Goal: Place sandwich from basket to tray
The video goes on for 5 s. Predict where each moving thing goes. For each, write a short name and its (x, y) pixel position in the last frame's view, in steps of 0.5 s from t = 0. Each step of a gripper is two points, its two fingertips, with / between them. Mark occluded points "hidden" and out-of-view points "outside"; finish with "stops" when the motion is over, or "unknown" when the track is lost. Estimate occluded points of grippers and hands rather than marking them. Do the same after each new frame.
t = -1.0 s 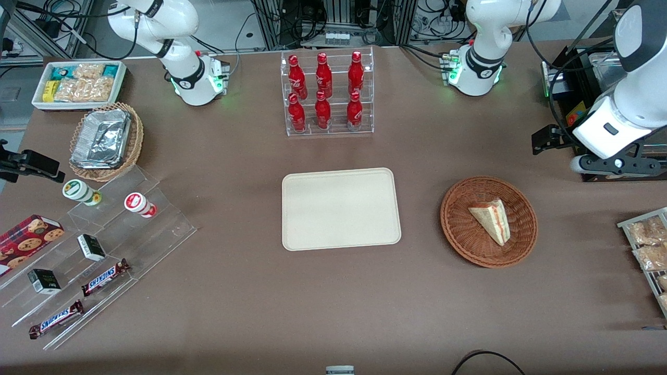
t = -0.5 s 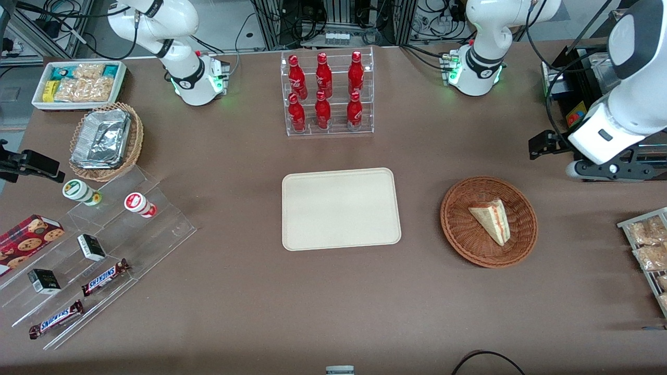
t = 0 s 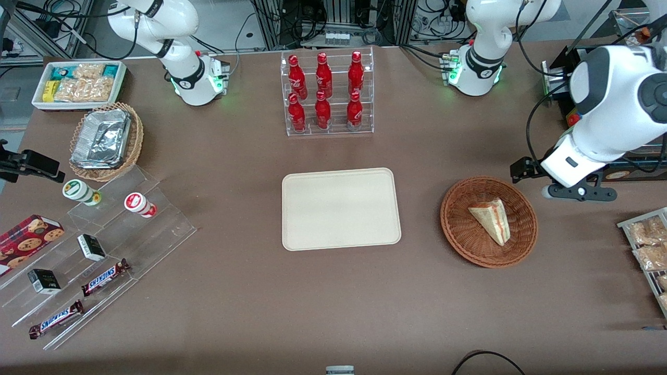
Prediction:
triangular sandwich: (492, 220) (492, 220) (492, 220) (492, 220) (492, 220) (492, 220) (492, 221) (491, 221) (474, 215) (421, 214) (368, 214)
gripper: (515, 180)/(552, 183) (503, 194)/(536, 196) (499, 200)/(531, 199) (497, 207)/(522, 195) (490, 209)/(512, 194) (484, 212)/(506, 197) (484, 215)/(500, 203) (490, 213)/(496, 209) (474, 205)/(479, 203) (418, 202)/(422, 201) (363, 203)/(367, 202)

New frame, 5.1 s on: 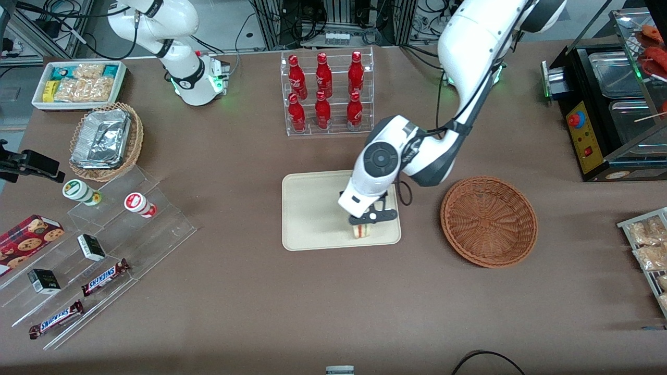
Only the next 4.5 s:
triangular sandwich: (361, 215) (345, 210) stops
gripper: (357, 202)/(362, 201) (340, 197)/(345, 196) (339, 195)/(344, 194) (336, 198)/(350, 195) (325, 198)/(354, 192) (352, 193)/(385, 187) (408, 200)/(443, 198) (477, 182)/(514, 187) (531, 143)/(571, 152) (575, 134)/(619, 142)

